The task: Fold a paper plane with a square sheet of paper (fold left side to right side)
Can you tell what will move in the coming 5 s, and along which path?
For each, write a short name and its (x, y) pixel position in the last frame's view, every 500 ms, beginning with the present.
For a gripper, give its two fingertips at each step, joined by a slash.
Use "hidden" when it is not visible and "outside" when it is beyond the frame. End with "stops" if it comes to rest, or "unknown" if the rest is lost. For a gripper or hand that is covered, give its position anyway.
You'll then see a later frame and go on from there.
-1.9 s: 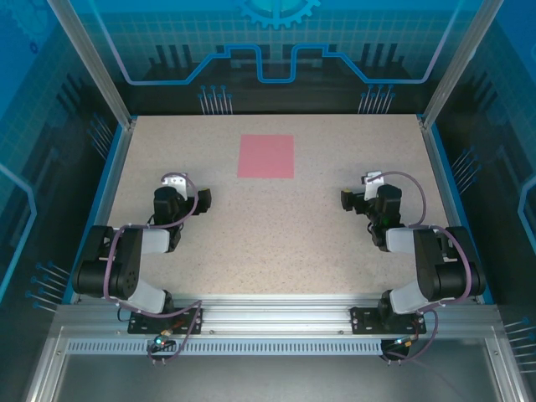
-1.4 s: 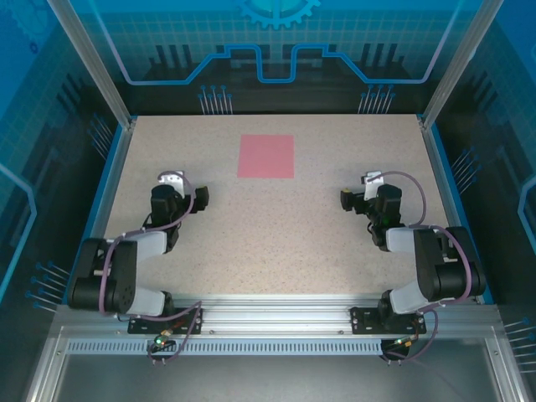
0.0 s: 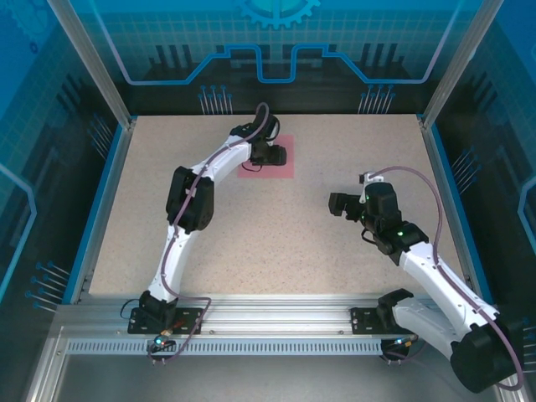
pink square paper: (266, 156) (267, 156) (268, 162) (268, 183) (269, 208) (271, 215) (271, 215) (272, 215) (273, 214) (272, 212) (271, 206)
robot's left gripper: (265, 161)/(280, 161) (265, 171)/(277, 171) (268, 176)/(279, 176) (265, 198)/(277, 197) (270, 229)/(282, 229) (267, 217)/(283, 215) (250, 223)/(262, 219) (249, 231)/(258, 227) (250, 230)/(259, 227) (252, 229)/(260, 226) (239, 208)/(253, 202)
robot's right gripper: (336, 196)/(366, 198) (339, 199)/(369, 202) (341, 202)/(371, 205) (341, 203)/(371, 207) (340, 205)/(369, 209) (328, 211)/(356, 213) (296, 199)/(323, 199) (282, 196)/(309, 195) (277, 204)/(300, 203) (276, 211)/(293, 209) (278, 203)/(284, 202)

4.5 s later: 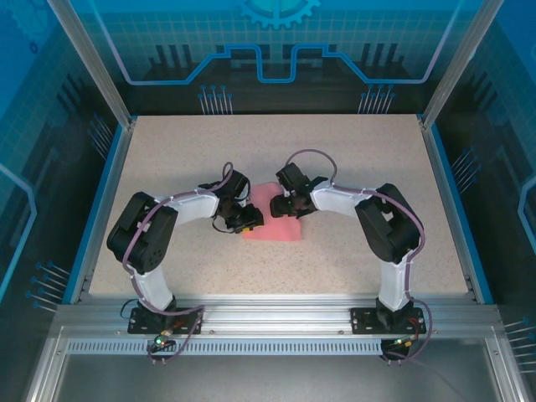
pink square paper: (272, 212) (271, 206) (303, 176) (296, 165) (290, 173) (284, 187) (279, 218) (275, 229) (278, 229) (283, 228) (284, 227)
robot's left gripper: (252, 229)/(260, 226) (239, 208)/(253, 202) (235, 174)/(246, 168) (251, 155)/(256, 158) (266, 162)/(267, 164) (266, 183)/(266, 183) (261, 216)/(262, 215) (254, 224)/(256, 223) (257, 221)/(265, 217) (272, 223)/(282, 218) (277, 221)/(278, 220)
robot's right gripper: (276, 211)/(293, 209) (278, 202)/(284, 202) (301, 172)/(304, 171) (296, 166)/(298, 164) (296, 170)/(298, 167) (308, 181)/(321, 179) (316, 209)/(328, 211) (305, 222)/(305, 222) (299, 227)/(299, 227) (297, 225)/(299, 226) (292, 211)/(301, 213)

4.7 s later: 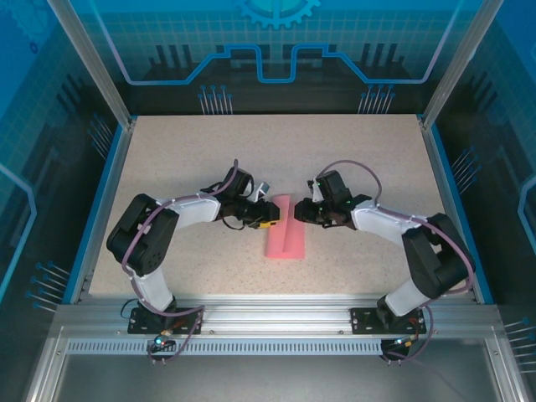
robot's right gripper: (296, 214)/(301, 215) (288, 213)/(298, 216) (286, 221)/(288, 222) (294, 224)/(294, 224) (299, 229)/(299, 229) (299, 230)/(300, 231) (299, 224)/(306, 225) (312, 216)/(327, 219) (317, 216)/(334, 219) stops

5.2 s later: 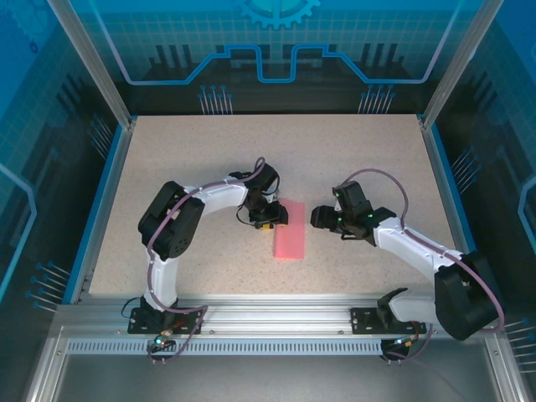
robot's left gripper: (272, 228)/(284, 226) (272, 229)/(284, 226) (272, 229)/(284, 226) (272, 228)/(284, 226) (270, 222)/(285, 221) (288, 220)/(292, 220) (285, 231)/(287, 230) (281, 234)/(283, 233) (273, 232)/(276, 232) (272, 228)/(275, 227) (281, 235)/(284, 234)
robot's right gripper: (315, 218)/(332, 222) (309, 222)/(317, 225) (304, 229)/(304, 229) (301, 232)/(301, 232) stops

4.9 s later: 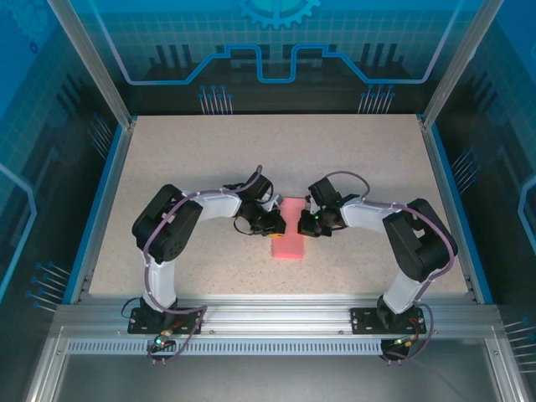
robot's left gripper: (281, 235)/(284, 234) (281, 235)/(284, 235) (281, 236)/(284, 235) (281, 236)/(284, 235) (280, 239)/(283, 239) (273, 251)/(277, 251) (271, 258)/(275, 258) (270, 244)/(275, 243) (277, 236)/(282, 234) stops
robot's right gripper: (301, 232)/(301, 232) (301, 231)/(301, 231) (292, 219)/(292, 219) (288, 218)/(288, 218) (288, 218)/(288, 218) (287, 218)/(287, 218) (287, 218)/(287, 218) (287, 218)/(288, 218) (287, 218)/(287, 218) (287, 210)/(291, 210) (298, 231)/(299, 231)

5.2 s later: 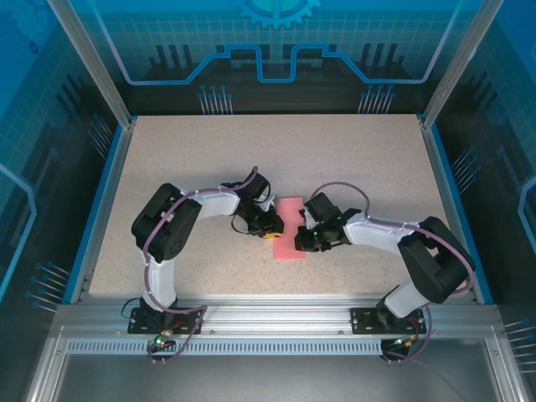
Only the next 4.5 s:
robot's left gripper: (278, 237)/(282, 235) (278, 236)/(283, 235) (282, 229)/(287, 227) (281, 226)/(284, 225) (279, 226)/(282, 225) (274, 217)/(278, 215) (270, 210)/(273, 209) (281, 216)/(284, 215) (281, 212)/(284, 212) (277, 202)/(280, 201)

